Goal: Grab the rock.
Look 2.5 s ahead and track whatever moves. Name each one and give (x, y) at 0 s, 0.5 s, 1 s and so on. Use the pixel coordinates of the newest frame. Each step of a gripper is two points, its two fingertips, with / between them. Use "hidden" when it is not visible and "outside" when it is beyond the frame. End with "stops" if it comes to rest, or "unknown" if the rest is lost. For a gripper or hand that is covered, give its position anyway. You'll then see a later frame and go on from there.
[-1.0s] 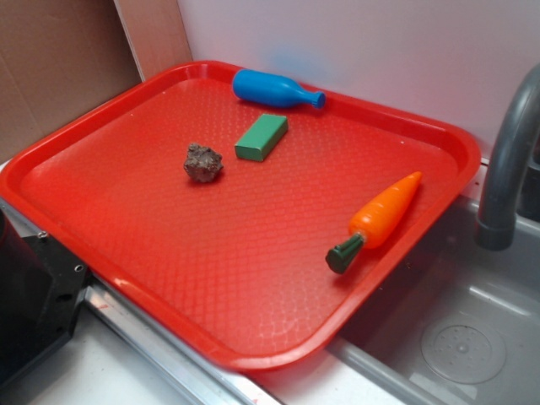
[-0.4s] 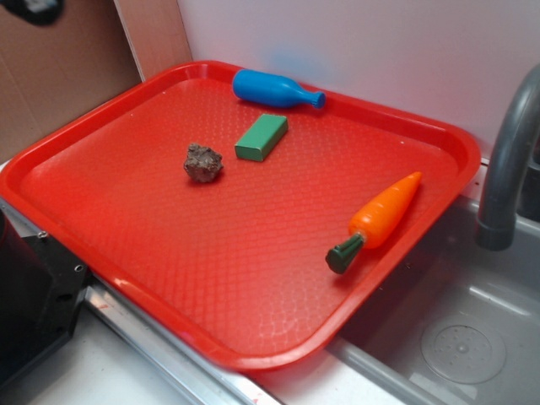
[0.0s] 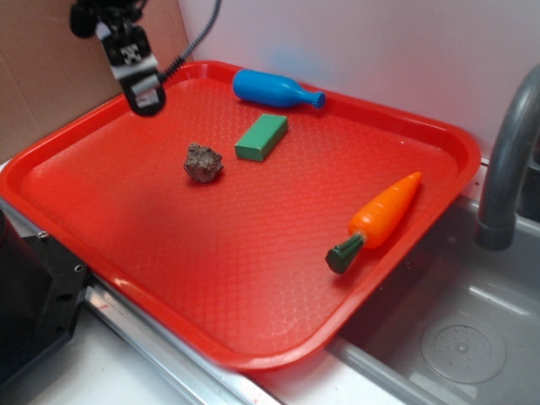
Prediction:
robot's right gripper: (145, 71)/(162, 101) (207, 137)/(216, 172) (207, 159)/(215, 196) (202, 167)/(211, 202) (206, 173)/(213, 199) (140, 125)/(151, 146)

